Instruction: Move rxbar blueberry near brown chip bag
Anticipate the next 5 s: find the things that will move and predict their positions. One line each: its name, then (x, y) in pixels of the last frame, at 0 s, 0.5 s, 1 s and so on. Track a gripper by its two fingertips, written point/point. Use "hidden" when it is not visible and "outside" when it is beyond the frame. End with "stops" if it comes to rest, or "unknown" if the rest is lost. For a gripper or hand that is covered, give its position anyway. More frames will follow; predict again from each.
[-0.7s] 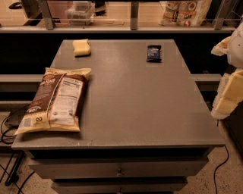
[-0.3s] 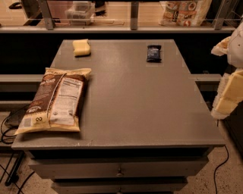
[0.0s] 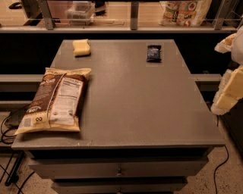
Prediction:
robot gripper with cream fingers: (216, 111)/(216, 48) (207, 98)/(218, 42) (196, 83)/(214, 31) (187, 71)/(208, 22) (179, 70)/(199, 23) (168, 68)/(187, 24) (160, 65)/(179, 27) (154, 62)/(173, 30) (151, 60)/(172, 33) (149, 59)/(171, 36) (147, 58)/(170, 37)

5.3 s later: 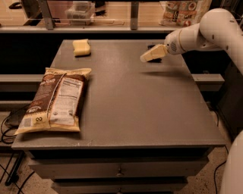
dark blue rxbar: (154, 53) (154, 53) (154, 53) (153, 54) (148, 55) (147, 48) (140, 41) (136, 43) (125, 51) (112, 65) (102, 80)
robot gripper with cream fingers: (142, 59)/(166, 40) (139, 61)/(162, 43) (138, 64)/(159, 46) (139, 62)/(154, 48) (142, 56)/(145, 53) (142, 49)/(145, 45) (134, 42)/(137, 38) (130, 45)/(133, 40) (119, 54)/(121, 48) (107, 68)/(109, 59) (95, 84)/(96, 74)

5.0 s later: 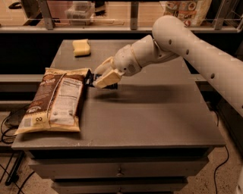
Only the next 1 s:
dark blue rxbar: (102, 80) (97, 91) (95, 96)
robot gripper with cream fingers: (95, 84)/(96, 74) (92, 95)/(92, 84) (89, 100)/(90, 89)

